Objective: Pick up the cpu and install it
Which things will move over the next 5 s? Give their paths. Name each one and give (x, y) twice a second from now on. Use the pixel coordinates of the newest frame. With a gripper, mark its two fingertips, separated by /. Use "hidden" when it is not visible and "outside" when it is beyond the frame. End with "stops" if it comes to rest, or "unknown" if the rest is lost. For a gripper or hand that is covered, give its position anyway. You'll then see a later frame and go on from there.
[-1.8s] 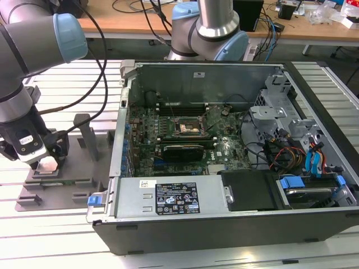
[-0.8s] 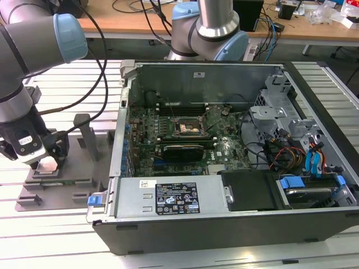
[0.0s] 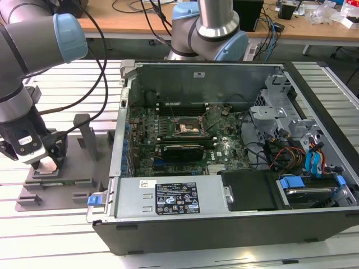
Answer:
silver square CPU chip: (48, 165) (47, 165) (46, 164) (46, 163) (45, 163) (45, 162) (44, 161) (43, 160) (43, 159) stops
gripper: (67, 168)/(49, 170) (67, 168)/(49, 170) (67, 167)/(48, 169) (66, 167)/(47, 168) (66, 166)/(47, 168) (65, 165)/(46, 167) (65, 165)/(46, 166) (64, 164)/(45, 165) (64, 163)/(44, 164) stops

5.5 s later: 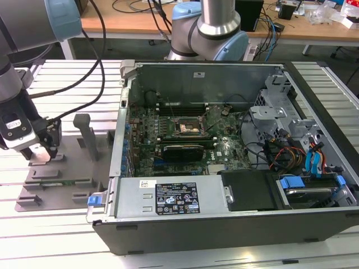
silver square CPU chip: (40, 156) (39, 155) (39, 153) (38, 152) (37, 151) (35, 149) (34, 148) (33, 146) (31, 144) (30, 142) (29, 140)
gripper: (62, 160)/(42, 162) (61, 159)/(42, 161) (61, 158)/(41, 160) (60, 157)/(40, 159) (59, 156)/(39, 158) (59, 155)/(38, 157) (58, 153)/(37, 155) (57, 152)/(36, 154) (56, 150)/(35, 152) (55, 149)/(34, 151) (54, 147)/(33, 149)

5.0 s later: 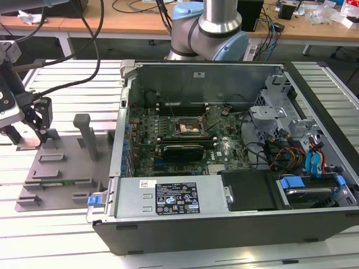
silver square CPU chip: (29, 140) (28, 138) (25, 134) (22, 129) (18, 124) (14, 119) (12, 116) (10, 112) (7, 108) (5, 104) (3, 98)
gripper: (54, 147)/(33, 149) (53, 145)/(32, 147) (52, 144)/(30, 145) (49, 137)/(26, 139) (46, 133)/(23, 135) (44, 129)/(21, 131) (42, 127)/(19, 129) (41, 124)/(16, 126) (39, 121)/(14, 123) (36, 117)/(12, 119) (35, 112)/(10, 113)

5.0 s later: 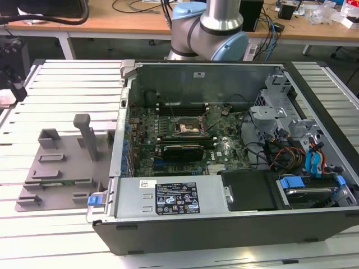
silver square CPU chip: (3, 98) (3, 91) (5, 88) (15, 88) (27, 88) (41, 88) (54, 88) (68, 88) (81, 87) (91, 87) (100, 87)
gripper: (35, 112)/(10, 113) (34, 104)/(9, 105) (34, 103)/(9, 104) (44, 103)/(19, 104) (55, 102)/(30, 104) (68, 102)/(44, 103) (77, 101)/(53, 103) (87, 101)/(62, 103) (98, 101)/(74, 102) (110, 100)/(86, 102) (119, 100)/(95, 101)

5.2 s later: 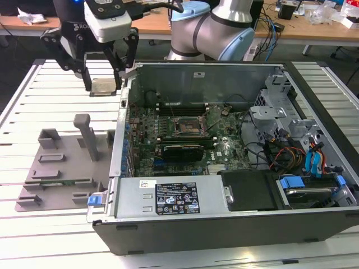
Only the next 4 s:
silver square CPU chip: (103, 87) (112, 87) (123, 87) (134, 86) (143, 86) (153, 86) (163, 86) (173, 86) (184, 86)
gripper: (122, 100)/(98, 101) (130, 99)/(107, 101) (140, 99)/(117, 100) (149, 99)/(126, 100) (158, 98)/(135, 100) (168, 98)/(145, 99) (176, 97)/(153, 99) (183, 97)/(161, 99) (194, 97)/(172, 98)

